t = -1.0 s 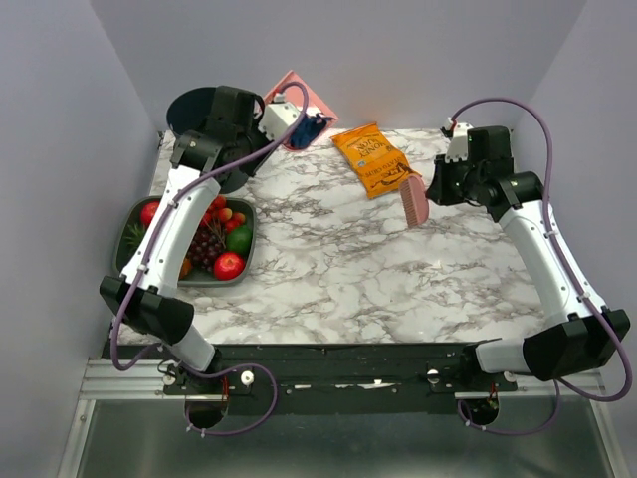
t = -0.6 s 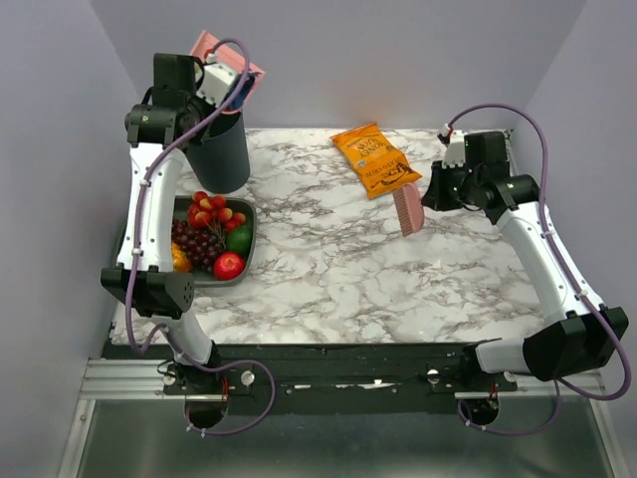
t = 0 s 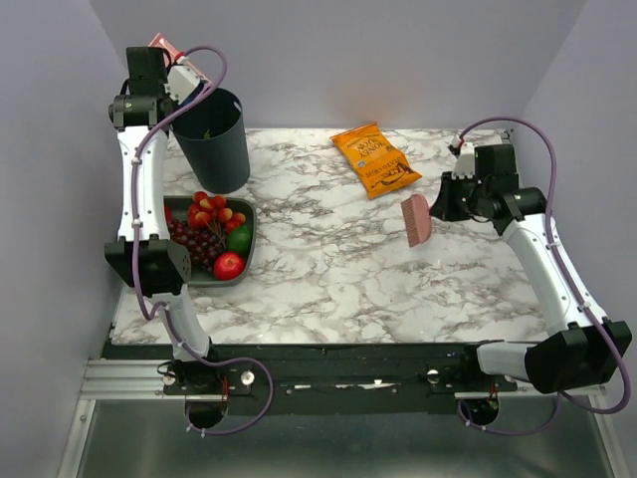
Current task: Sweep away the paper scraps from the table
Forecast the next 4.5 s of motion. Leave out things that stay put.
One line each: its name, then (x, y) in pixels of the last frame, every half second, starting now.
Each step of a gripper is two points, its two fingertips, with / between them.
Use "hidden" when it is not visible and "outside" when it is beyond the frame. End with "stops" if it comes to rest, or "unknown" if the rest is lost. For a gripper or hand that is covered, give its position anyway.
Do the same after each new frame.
pink dustpan: (174, 69) (163, 70) (174, 65) (213, 44) (258, 112) (307, 238) (315, 272) stops
pink hand brush: (420, 219) (425, 230) (425, 230) (424, 232) (413, 247) (395, 269) (392, 276) (394, 277) (392, 283) (389, 288)
robot's left gripper: (130, 116)/(139, 123) (122, 100)/(127, 110) (125, 74)/(126, 84) (120, 42)/(126, 52) (267, 148)/(270, 158) (273, 258)/(273, 267) (270, 279)/(270, 287) (271, 269)/(273, 290) (278, 253)/(282, 276) (277, 239)/(288, 269)
robot's right gripper: (432, 212)/(434, 211) (437, 223)/(438, 223) (438, 224)/(440, 224) (437, 225)/(439, 225) (430, 229)/(431, 229) (413, 257)/(414, 256) (411, 264)/(411, 264) (413, 262)/(414, 261) (414, 265)/(438, 264) (442, 207)/(476, 207)

